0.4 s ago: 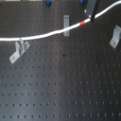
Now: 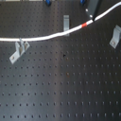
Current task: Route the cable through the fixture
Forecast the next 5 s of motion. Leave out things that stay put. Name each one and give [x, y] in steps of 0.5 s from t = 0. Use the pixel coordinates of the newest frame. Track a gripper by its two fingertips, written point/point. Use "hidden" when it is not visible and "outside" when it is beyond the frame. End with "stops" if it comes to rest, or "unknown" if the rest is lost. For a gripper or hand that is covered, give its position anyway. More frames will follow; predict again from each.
white cable with red band: [64, 33] [63, 35] [63, 36] [63, 36] [64, 36] [64, 35] [64, 35] [64, 35] stops
robot gripper: outside outside [119, 23]/[119, 20] [118, 25]/[118, 22] [113, 29]/[114, 26] [113, 28]/[114, 25] [112, 27]/[113, 24] [111, 26]/[112, 24] [111, 27]/[112, 24] [110, 28]/[111, 25] [111, 28]/[112, 25]

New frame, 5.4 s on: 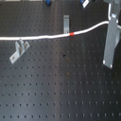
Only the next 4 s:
white cable with red band: [63, 36] [63, 36] [62, 36] [62, 36] [61, 37] [61, 37] [61, 37] [64, 35] [65, 33]
robot gripper: [111, 29]/[112, 26] [111, 29]/[111, 26] [111, 29]/[111, 27] [110, 33]/[111, 30] [110, 34]/[110, 31] [109, 35]/[109, 32] [105, 35]/[106, 33] [98, 25]/[99, 22] [94, 19]/[94, 16]

